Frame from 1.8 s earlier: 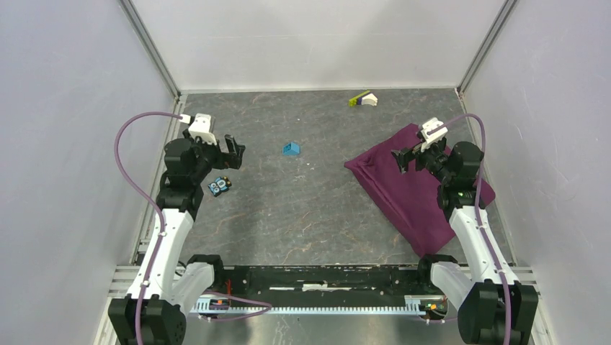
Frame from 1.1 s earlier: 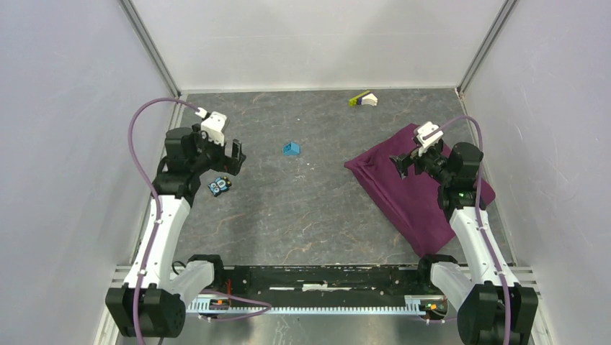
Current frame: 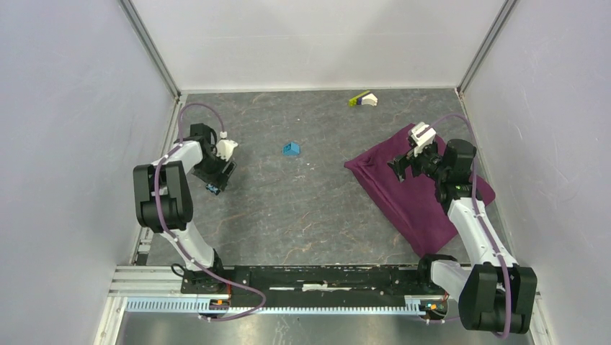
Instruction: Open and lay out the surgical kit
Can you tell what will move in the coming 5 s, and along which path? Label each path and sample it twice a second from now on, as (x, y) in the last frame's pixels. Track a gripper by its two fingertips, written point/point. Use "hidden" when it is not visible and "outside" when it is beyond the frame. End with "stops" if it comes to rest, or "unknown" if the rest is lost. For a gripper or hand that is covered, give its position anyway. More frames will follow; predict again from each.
small blue and black owl toy: (215, 187) (219, 146) (236, 141) (250, 137) stops
small blue block: (291, 149) (291, 149) (291, 149) (291, 148) (285, 141) (279, 135) (268, 123) (266, 119) stops
robot's left gripper: (208, 181)/(223, 189) (216, 142)/(228, 146) (230, 127)/(250, 133) (279, 131)/(296, 145) (287, 140)/(301, 154) (287, 142)/(295, 151) (259, 114)/(275, 124) (243, 133)/(263, 141) (240, 132)/(258, 137) (242, 114)/(254, 117) (238, 134)/(259, 136)

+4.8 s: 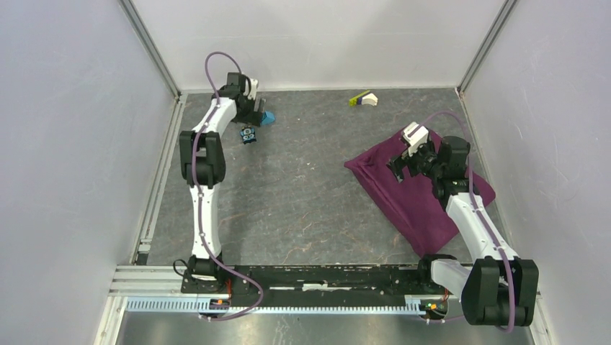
small blue and black owl toy: (248, 134) (249, 134) (249, 132) (247, 118) (246, 117) hidden hidden hidden hidden hidden hidden
robot's left gripper: (238, 121)/(259, 125) (241, 136)/(261, 137) (245, 133)/(257, 133) (237, 115)/(256, 115) (229, 117)/(251, 119) (230, 123)/(253, 125) (250, 127)/(269, 128) (252, 123)/(266, 123) (247, 119)/(262, 119) (246, 114)/(261, 114) (246, 110)/(264, 110)
robot's right gripper: (387, 163)/(406, 145) (386, 163)/(406, 145) (386, 163)/(406, 145) (384, 164)/(404, 145) (363, 183)/(375, 161) (366, 188)/(373, 176) (368, 184)/(372, 177) stops

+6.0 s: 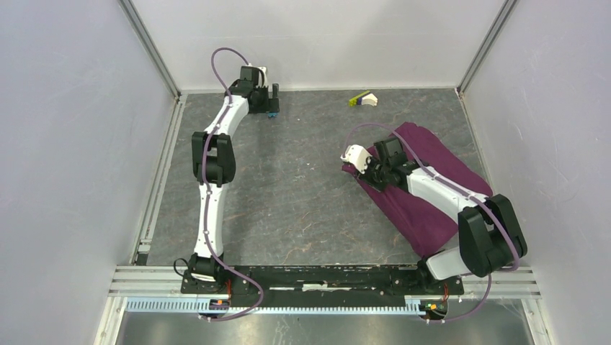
purple cloth wrap: (418, 186) (403, 181) (386, 176) (368, 171) (365, 168) (361, 166) (357, 163) (332, 142) (327, 137) stops
robot's left gripper: (257, 111)/(278, 110) (243, 116)/(265, 113) (258, 116)/(277, 115) (311, 134)/(327, 135) (315, 147)/(329, 147) (316, 151)/(329, 152) (309, 152)/(319, 151) (279, 137)/(289, 133) (278, 131)/(289, 127) (276, 133)/(290, 128) (243, 118)/(262, 112)
robot's right gripper: (367, 183)/(369, 178) (351, 183)/(353, 178) (328, 193)/(328, 183) (335, 180)/(338, 155) (393, 165)/(413, 152) (408, 177)/(427, 173) (400, 170)/(409, 168) (367, 141)/(374, 139) (365, 134)/(372, 132) (360, 133)/(373, 129) (355, 110)/(372, 96)

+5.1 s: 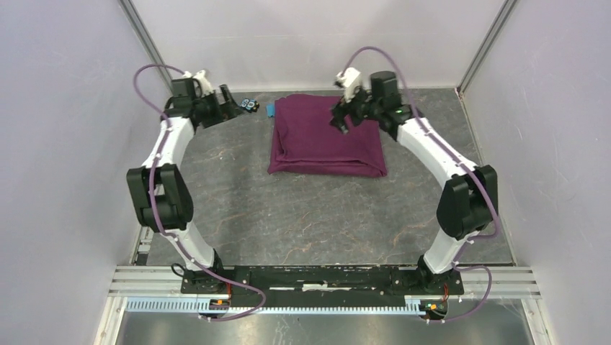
purple cloth wrap: (327, 135) (327, 135) (327, 135) (327, 135) (331, 129) (352, 131) (372, 140) stops
robot's left gripper: (223, 119)/(243, 112) (205, 137)/(226, 131) (207, 140)/(228, 134) (207, 141)/(229, 134) (208, 136)/(229, 130) (214, 131)/(233, 126) (251, 124)/(272, 125) (344, 134)/(362, 149) (355, 153)/(371, 166) (364, 151)/(375, 159) (369, 152)/(369, 152)
robot's right gripper: (331, 122)/(345, 104) (281, 159)/(289, 139) (278, 160)/(285, 146) (280, 153)/(282, 150) (309, 123)/(309, 123) (479, 131)/(499, 128) (461, 158)/(490, 153) (429, 153)/(455, 144) (426, 160)/(452, 152) stops

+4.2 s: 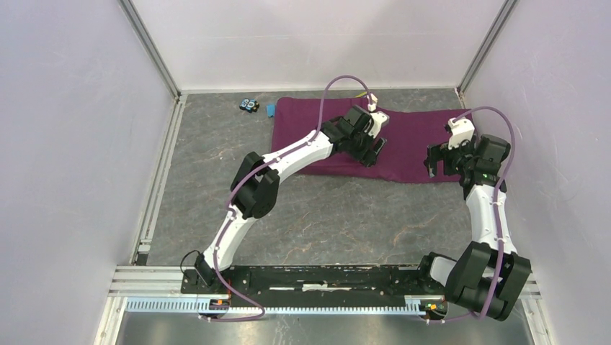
purple cloth wrap: (372, 140) (372, 140) (371, 139) (335, 144) (325, 146) stops
robot's left gripper: (360, 152)/(375, 163) (368, 155)/(373, 159) (345, 123)/(345, 123) (131, 133)/(162, 124) (146, 182)/(172, 172) (217, 105)/(238, 104) (269, 109)/(286, 107) (277, 113)/(283, 112) (278, 112)/(278, 112) stops
robot's right gripper: (425, 161)/(451, 153) (424, 162)/(450, 154) (423, 162)/(448, 154) (419, 165)/(443, 157) (417, 165)/(441, 157) (398, 135)/(420, 125) (367, 115)/(385, 109) (365, 121)/(372, 120) (369, 118)/(374, 117) (372, 114)/(376, 112) (368, 120)/(376, 117)

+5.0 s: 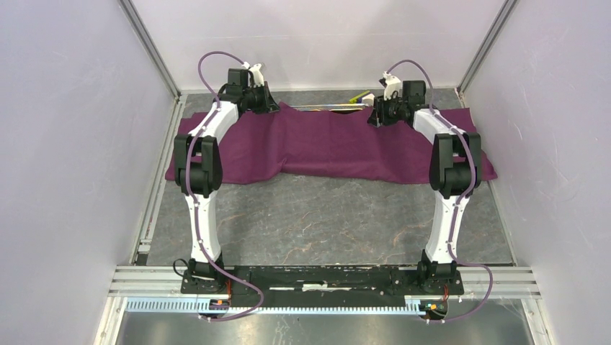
purple cloth wrap: (327, 144) (327, 144) (327, 144) (327, 144) (327, 144) (327, 144) (327, 144) (327, 144) (328, 143) (331, 141) (338, 151)
robot's left gripper: (280, 108)/(280, 108) (280, 109)/(280, 109) (279, 107)/(279, 107) (279, 108)/(279, 108) (279, 109)/(279, 109) (280, 109)/(280, 109) (280, 109)/(280, 109) (280, 109)/(280, 109) (280, 109)/(280, 109) (278, 107)/(278, 107) (272, 159)/(272, 159)
robot's right gripper: (368, 121)/(376, 119) (370, 120)/(372, 119) (372, 121)/(374, 121) (372, 122)/(376, 121) (370, 119)/(377, 117) (371, 116)/(378, 113) (371, 118)/(377, 115) (375, 116)/(376, 116) (376, 115)/(376, 115) (382, 107)/(382, 107) (386, 163)/(386, 163)

